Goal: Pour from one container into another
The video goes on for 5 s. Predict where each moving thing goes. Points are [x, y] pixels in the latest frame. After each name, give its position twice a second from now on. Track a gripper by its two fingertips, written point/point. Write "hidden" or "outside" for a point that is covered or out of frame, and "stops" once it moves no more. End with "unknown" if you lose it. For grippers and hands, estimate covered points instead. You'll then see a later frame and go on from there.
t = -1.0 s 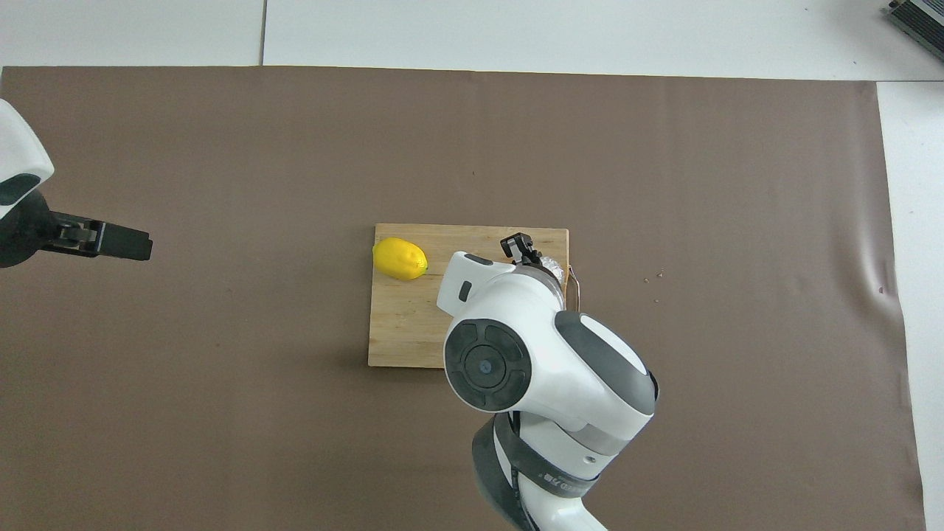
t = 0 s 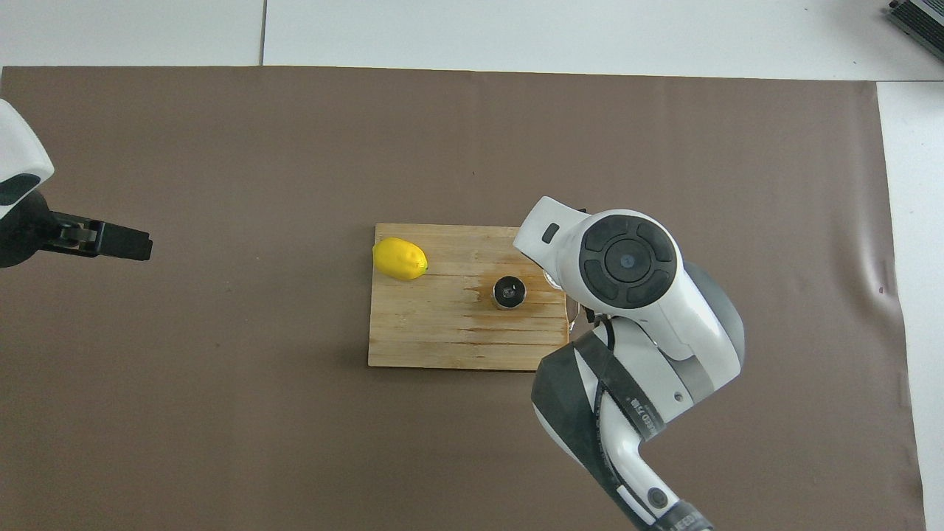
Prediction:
small clear glass cup: hidden [592, 265] [628, 264] [660, 272] [684, 278] [692, 286] [682, 290] [687, 294] stops
robot's right gripper: [575, 248]/[583, 281] [602, 244]/[608, 275] [632, 249]/[636, 280] [654, 256]/[657, 286] [677, 263]/[680, 293] [684, 272]/[685, 300] [672, 276]/[673, 304] [682, 281]/[683, 308] [687, 267]/[690, 318] [710, 248]/[706, 303] [747, 216]/[734, 275]

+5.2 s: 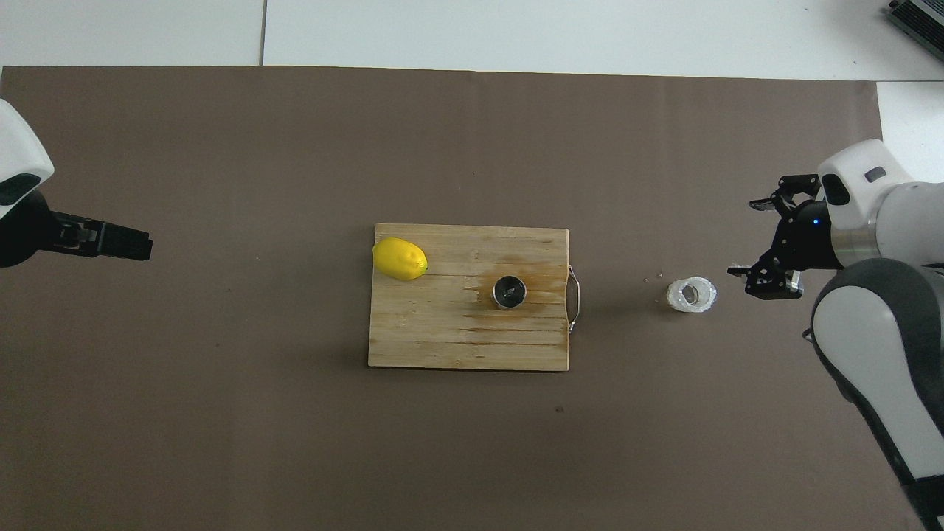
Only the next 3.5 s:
robot's right gripper: [754, 207]/[734, 269] [783, 197]/[735, 244] [823, 202]/[753, 219] [855, 212]/[778, 204] [854, 237]/[777, 224] [847, 246]/[771, 234] [848, 247]/[771, 236] [857, 245]/[779, 235]

